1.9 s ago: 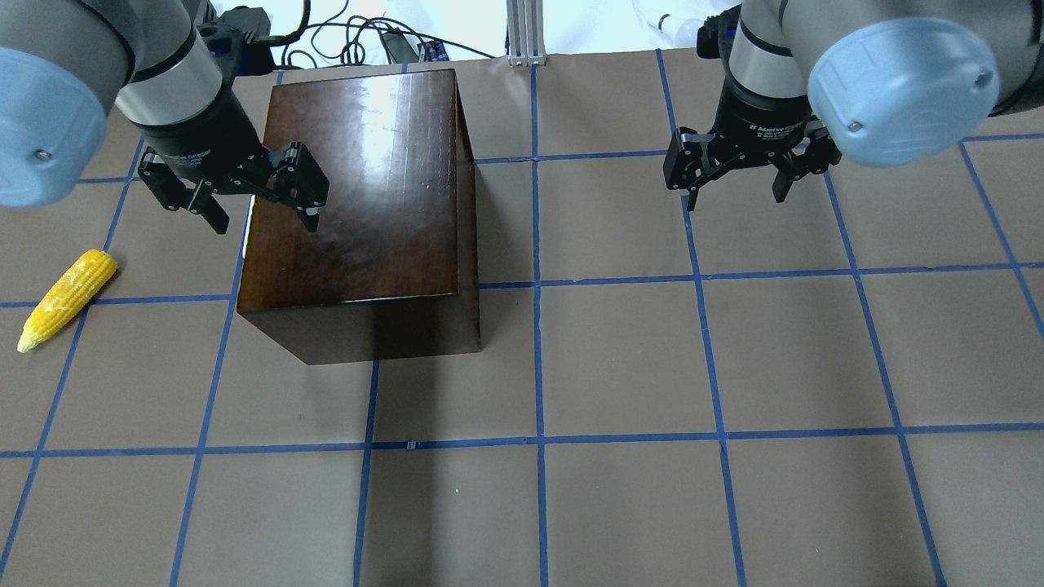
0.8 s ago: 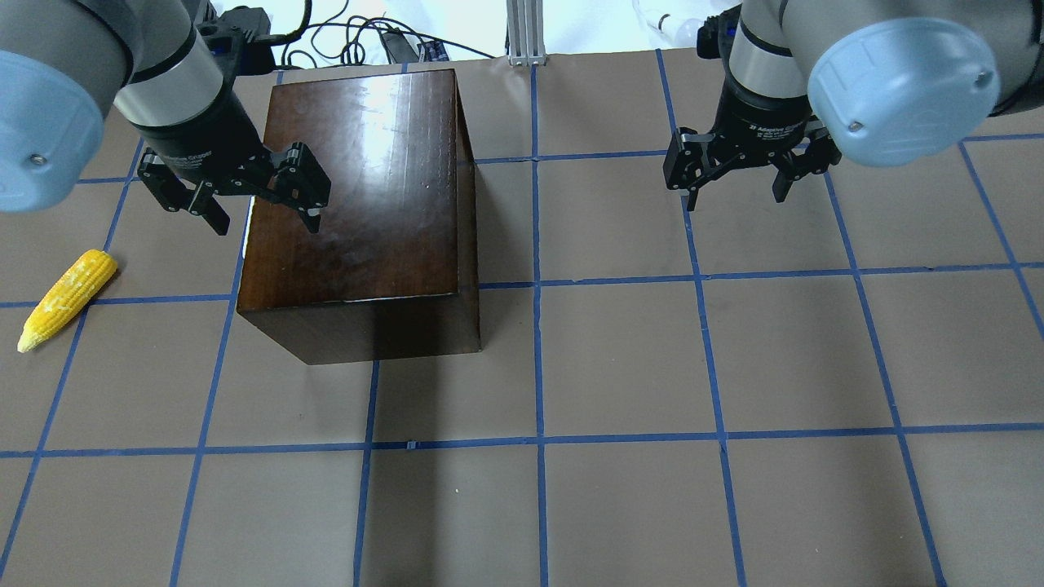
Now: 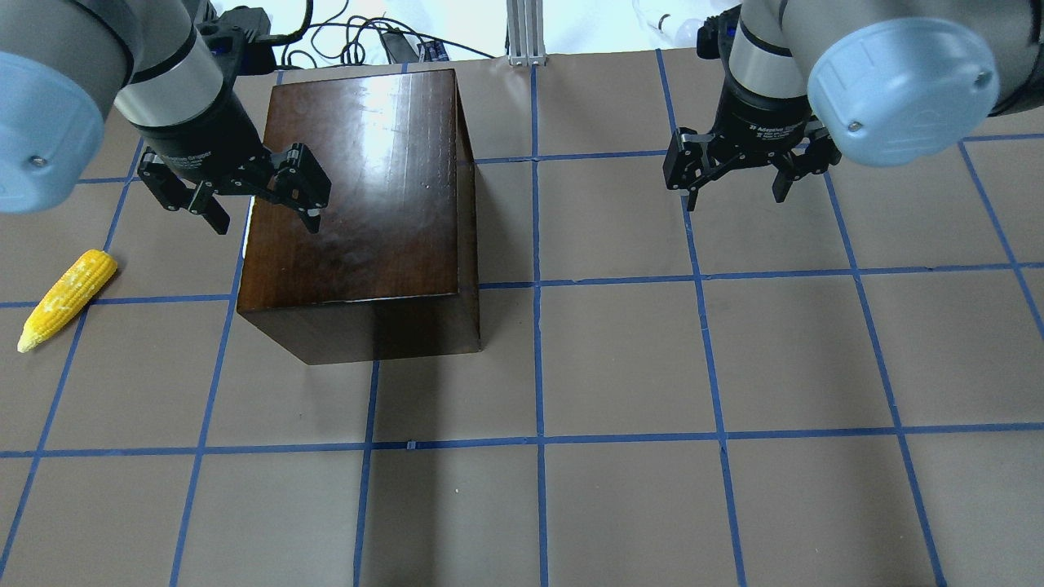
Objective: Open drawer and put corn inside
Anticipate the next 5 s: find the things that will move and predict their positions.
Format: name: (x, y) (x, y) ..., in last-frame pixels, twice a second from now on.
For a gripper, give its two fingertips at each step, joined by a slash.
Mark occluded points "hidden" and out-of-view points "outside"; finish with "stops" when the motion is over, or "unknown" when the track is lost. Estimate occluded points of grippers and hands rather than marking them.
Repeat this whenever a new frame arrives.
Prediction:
robot's left gripper: (232, 229)/(315, 227) (224, 224)/(308, 221) (188, 193)/(272, 185) (141, 161)/(216, 148) (140, 182)/(200, 170) (178, 196)/(229, 184) (197, 210)/(244, 199) (209, 219)/(253, 208) (215, 222)/(259, 210) (220, 226)/(264, 214) (224, 230)/(267, 219)

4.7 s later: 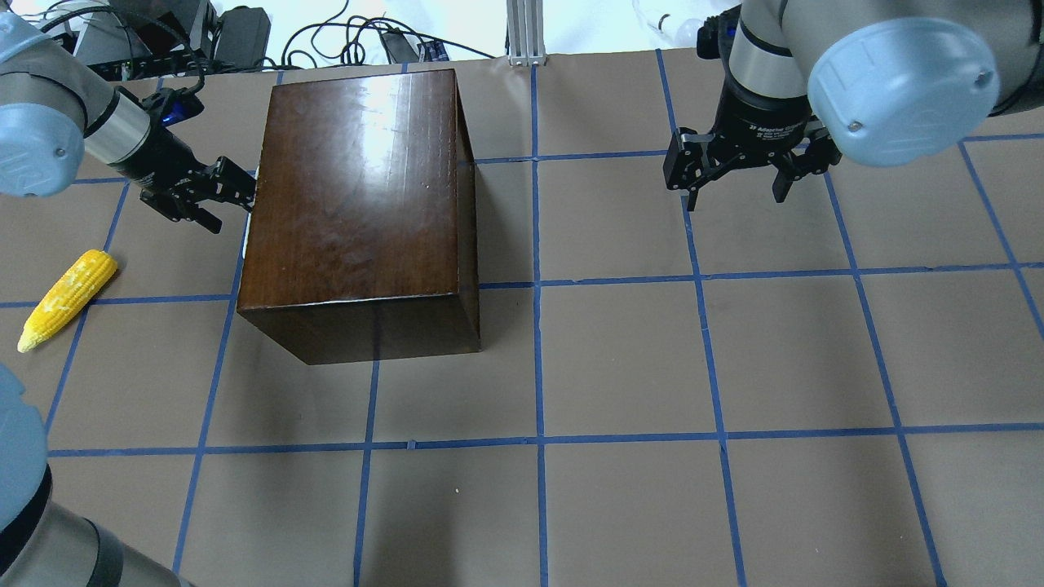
wooden drawer with white handle: (325, 217) (324, 217) (319, 217) (308, 218) (296, 219) (276, 221) (259, 222) (251, 222) stops
robot's left gripper: (222, 228)/(266, 216) (223, 230)/(266, 218) (219, 227)/(261, 218) (204, 228)/(245, 219) (186, 229)/(227, 219) (168, 233)/(210, 223) (146, 230)/(189, 222) (133, 233)/(175, 226) (102, 227)/(151, 222) (20, 239)/(70, 241) outside/(40, 282)

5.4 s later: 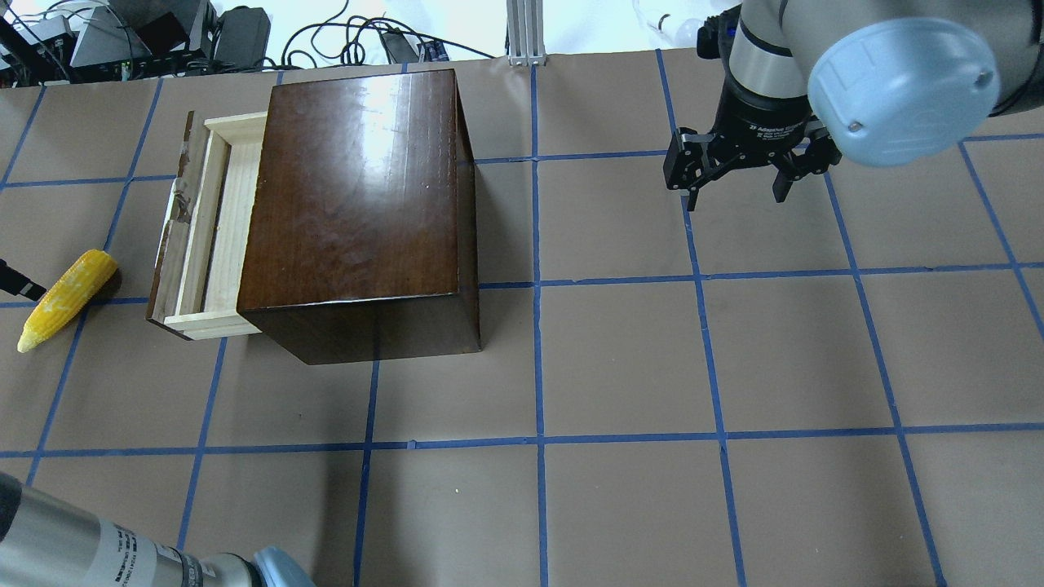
yellow corn cob: (67, 298) (67, 298) (67, 298) (57, 280) (45, 238) (91, 202) (136, 165) (176, 163) (213, 182) (228, 195) (238, 204)
robot's left gripper: (10, 274)/(44, 300) (39, 282)/(68, 306) (56, 287)/(79, 306) (58, 277)/(72, 288) (32, 230)/(51, 239) (30, 172)/(46, 174) (116, 144)/(134, 143) (188, 173)/(205, 170) (215, 184)/(231, 180) (230, 186)/(244, 183) (199, 183)/(251, 172)

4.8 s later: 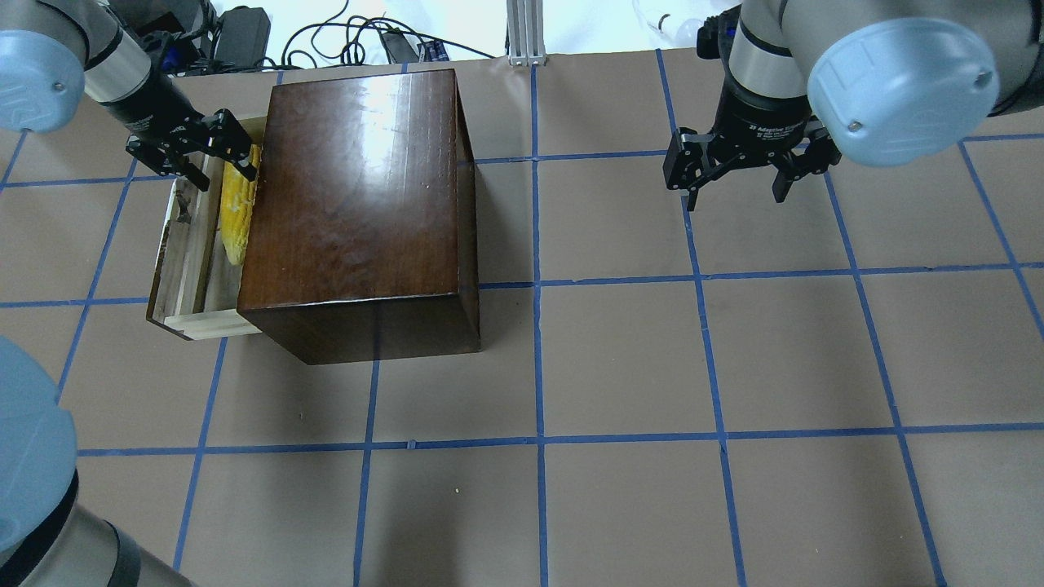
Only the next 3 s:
robot's left gripper: (213, 187)/(251, 178) (173, 167)/(232, 154) (153, 138)/(222, 124) (219, 143)/(297, 138) (261, 189)/(339, 190) (252, 219)/(331, 223) (247, 221)/(327, 224)

